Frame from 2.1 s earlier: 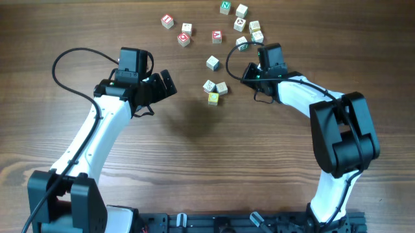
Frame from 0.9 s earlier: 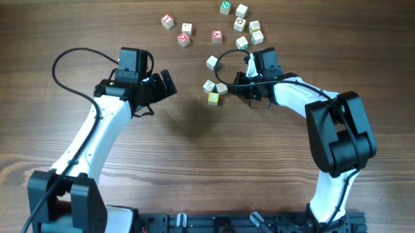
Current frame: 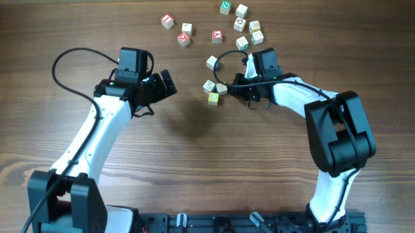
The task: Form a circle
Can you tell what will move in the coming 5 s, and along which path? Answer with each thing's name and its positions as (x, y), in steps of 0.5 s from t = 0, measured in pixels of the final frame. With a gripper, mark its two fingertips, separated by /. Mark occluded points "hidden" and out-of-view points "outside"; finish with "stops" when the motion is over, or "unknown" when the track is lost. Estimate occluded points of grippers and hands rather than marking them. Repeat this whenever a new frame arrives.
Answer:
robot's right gripper: (228, 90)/(228, 90) (227, 91)/(228, 91) (231, 95)/(231, 95) (224, 107)/(224, 107) (220, 105)/(221, 105) (220, 105)/(220, 105) (216, 109)/(216, 109) (216, 107)/(216, 107) (220, 103)/(220, 103) (222, 99)/(222, 99) (222, 109)/(222, 110)

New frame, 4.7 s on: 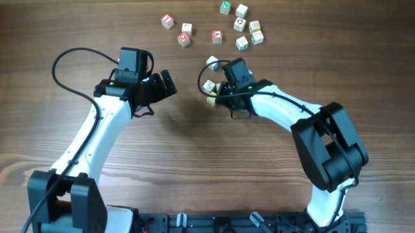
robot's right gripper: (223, 100)/(223, 100) (219, 107)/(219, 107) (221, 99)/(221, 99) (221, 98)/(221, 98) (220, 97)/(220, 97) (223, 95)/(224, 95) (222, 95)/(222, 96) stops

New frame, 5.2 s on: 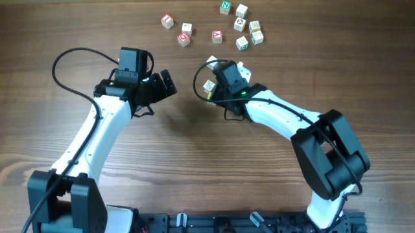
robot's right gripper: (220, 95)/(220, 95) (220, 94)/(220, 94) (220, 94)/(220, 94) (225, 102)/(225, 102) (214, 106)/(214, 106) (206, 101)/(206, 101) (202, 91)/(202, 91) (201, 93)/(202, 93) (203, 107)/(203, 107) (209, 106)/(209, 106) (211, 105)/(211, 105)

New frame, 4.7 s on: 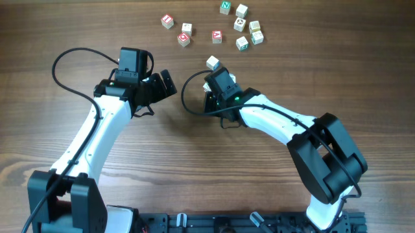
robot's right gripper: (210, 106)/(210, 106) (212, 105)/(212, 105) (214, 106)/(214, 106) (262, 66)/(262, 66) (252, 68)/(253, 68) (239, 69)/(240, 69) (232, 80)/(232, 80) (229, 82)/(229, 82) (227, 81)/(227, 81) stops

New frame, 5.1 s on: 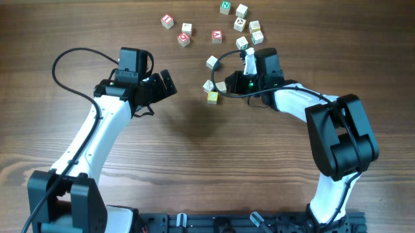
robot's left gripper: (144, 98)/(172, 85) (144, 98)/(172, 85) (144, 98)/(172, 85) (144, 98)/(172, 85) (144, 98)/(172, 85) (144, 98)/(172, 85) (139, 97)/(167, 85) (116, 125)/(146, 117) (112, 127)/(145, 123) (106, 125)/(140, 122) (106, 125)/(139, 122)
robot's right gripper: (225, 81)/(226, 81) (256, 74)/(258, 75) (295, 81)/(326, 85) (322, 133)/(375, 114) (302, 118)/(341, 108) (300, 118)/(330, 118) stops

